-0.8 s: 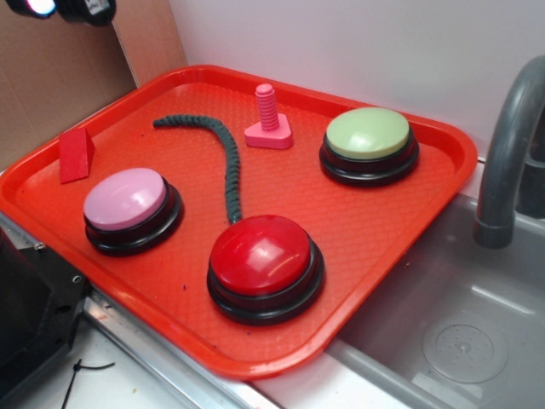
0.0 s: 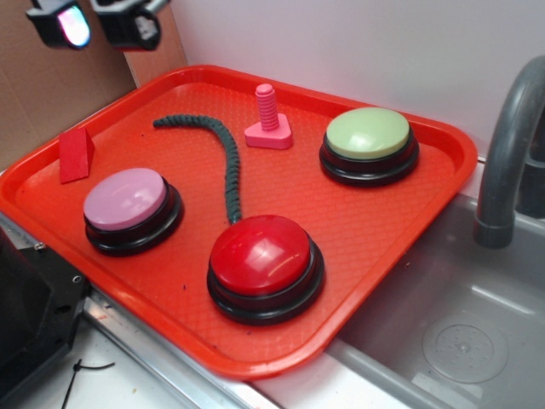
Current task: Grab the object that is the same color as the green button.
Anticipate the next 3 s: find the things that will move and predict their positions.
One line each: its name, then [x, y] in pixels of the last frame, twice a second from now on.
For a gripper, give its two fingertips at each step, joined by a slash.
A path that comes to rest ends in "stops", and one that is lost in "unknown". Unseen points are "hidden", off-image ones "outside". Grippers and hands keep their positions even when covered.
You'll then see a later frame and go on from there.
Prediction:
dark green rope: [227, 145] [227, 145] [227, 146] [232, 147] [234, 149] [220, 162] [176, 158]
robot's right gripper: [95, 53]/[151, 53] [152, 107]/[216, 90] [208, 159]/[267, 144] [241, 158]/[285, 149] [248, 158]/[272, 153] [241, 163]/[257, 161] [209, 121]/[224, 124]

